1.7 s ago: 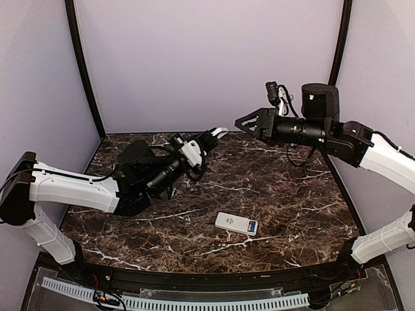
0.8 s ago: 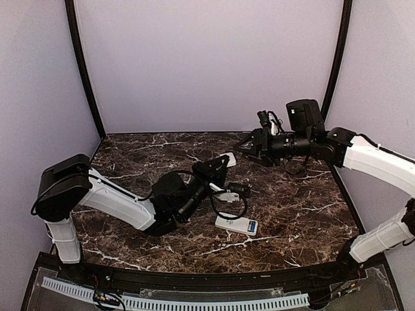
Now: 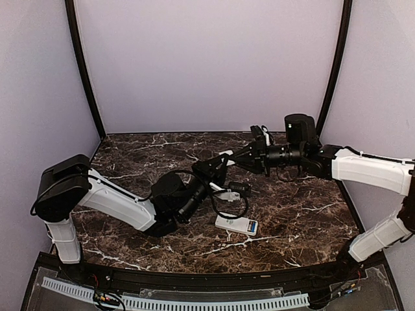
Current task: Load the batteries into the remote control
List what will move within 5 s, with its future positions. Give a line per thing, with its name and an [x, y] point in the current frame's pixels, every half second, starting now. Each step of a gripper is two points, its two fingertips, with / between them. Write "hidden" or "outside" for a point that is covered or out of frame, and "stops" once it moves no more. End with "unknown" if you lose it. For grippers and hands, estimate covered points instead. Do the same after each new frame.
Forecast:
white battery cover: [227, 158] [226, 155] [226, 156] [237, 148] [251, 148] [250, 155] [242, 156] [239, 157] [243, 165] [245, 167] [245, 171]
robot's left gripper: [228, 156]/[228, 157] [227, 154]/[227, 156] [226, 151]/[228, 160] [214, 143]/[225, 166] [211, 132]/[221, 147] [228, 161]/[227, 162] [236, 155]/[235, 156] [238, 155]/[238, 156] [241, 161]/[241, 161] [244, 165]/[244, 165] [244, 169]/[244, 169]
robot's right gripper: [230, 159]/[231, 162] [229, 157]/[229, 159] [230, 157]/[230, 158] [241, 148]/[242, 150] [256, 149]/[257, 150] [256, 156]/[256, 157] [247, 159]/[247, 160] [244, 160]/[244, 161] [246, 162]/[247, 161] [247, 168]/[247, 168] [247, 172]/[247, 172]

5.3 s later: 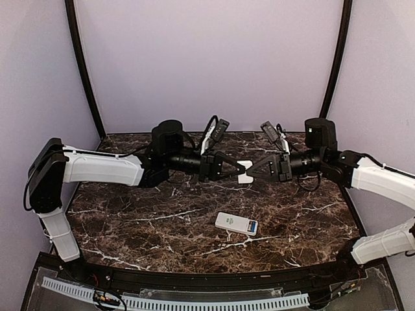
white remote control: [236, 224] [236, 224] [236, 224] [236, 224] [235, 223] [214, 217] [205, 215] stops
white battery cover: [245, 172] [252, 186] [259, 200] [260, 206] [259, 206] [249, 199] [238, 185] [231, 163] [230, 152] [228, 152] [229, 156]
robot's left gripper: [244, 169]/[244, 169] [237, 166]/[241, 171] [226, 201]/[226, 228] [227, 205]/[224, 229] [222, 216]/[220, 229] [197, 211]/[197, 223] [183, 201]/[187, 223] [214, 156]/[217, 164] [222, 153]/[222, 158] [224, 154]/[223, 157] [225, 156]/[225, 156]
robot's right gripper: [247, 173]/[247, 173] [251, 186]/[251, 186] [261, 200]/[261, 201] [261, 204]/[261, 204] [260, 205]/[260, 205] [255, 200]/[255, 200] [239, 183]/[240, 184] [234, 164]/[234, 164] [235, 154]/[234, 154] stops

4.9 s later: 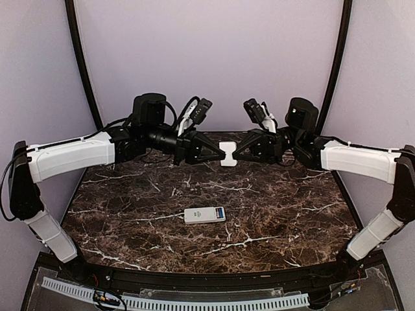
white battery cover: [228, 154] [233, 165] [239, 188] [244, 205] [246, 211] [246, 212] [246, 212] [246, 212] [246, 212] [245, 211] [239, 212]
robot's left gripper: [225, 156]/[225, 156] [228, 157]/[228, 157] [238, 195]/[238, 195] [244, 210]/[245, 210] [244, 212]/[246, 211] [241, 210]/[248, 207] [234, 202]/[244, 203] [204, 185]/[212, 199] [180, 208]/[184, 227] [187, 211]/[190, 226] [192, 211]/[194, 224]
robot's right gripper: [233, 156]/[232, 156] [233, 158]/[233, 156] [257, 168]/[268, 170] [261, 176]/[272, 178] [263, 178]/[275, 180] [263, 178]/[274, 180] [262, 189]/[273, 192] [253, 212]/[262, 215] [246, 211]/[253, 213] [245, 211]/[251, 212] [239, 212]/[244, 212]

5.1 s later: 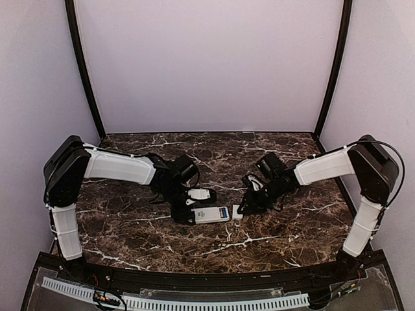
white battery cover: [238, 212] [235, 212] [234, 212] [232, 213] [231, 214] [230, 215] [228, 216] stops
robot's right gripper: [238, 212]/[244, 213] [235, 211]/[240, 211] [233, 210]/[239, 210] [233, 211]/[238, 211] [232, 213]/[236, 214] [231, 215]/[235, 216] [231, 215]/[235, 215] [232, 210]/[234, 210] [228, 212]/[228, 212] [224, 216]/[224, 216] [222, 213]/[222, 213]

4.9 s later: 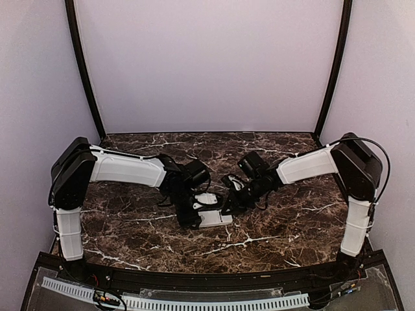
robot's left gripper: [193, 214]/[197, 228] [201, 199]/[205, 216] [182, 209]/[185, 212] [180, 221]/[180, 221] [182, 227]/[182, 227] [186, 228]/[186, 228] stops
robot's right gripper: [223, 214]/[223, 214] [222, 212]/[223, 212] [231, 204]/[231, 204] [237, 215]/[237, 215] [235, 216]/[235, 216] [229, 218]/[230, 218] [239, 214]/[239, 214] [224, 202]/[224, 202] [224, 214]/[224, 214] [238, 210]/[238, 210] [232, 214]/[233, 214]

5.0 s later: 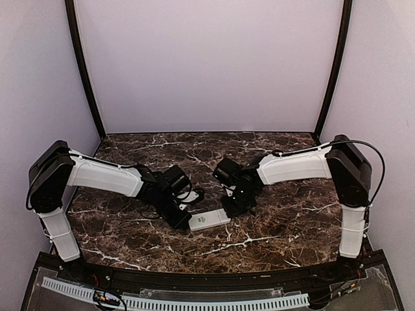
white remote control: [209, 220] [210, 220] [210, 220] [210, 220] [210, 220] [201, 195] [185, 150] [181, 147] [183, 146] [183, 183] [177, 201]
white battery cover: [224, 216] [224, 215] [224, 215] [224, 215] [224, 217] [209, 189] [178, 131] [175, 126] [177, 125] [190, 169] [188, 191]
robot's left gripper: [188, 227]/[188, 227] [188, 228]/[188, 228] [169, 190]/[185, 205] [146, 159]/[168, 172] [146, 159]/[167, 173] [155, 157]/[172, 174] [183, 144]/[189, 166] [188, 141]/[195, 155] [190, 145]/[194, 154] [181, 183]/[192, 189] [168, 200]/[184, 213]
robot's right gripper: [232, 214]/[232, 214] [228, 215]/[229, 215] [219, 199]/[232, 187] [199, 229]/[195, 209] [201, 228]/[198, 217] [188, 190]/[189, 179] [179, 138]/[181, 133] [176, 136]/[176, 130] [178, 136]/[178, 129] [203, 129]/[223, 126] [211, 147]/[232, 142]

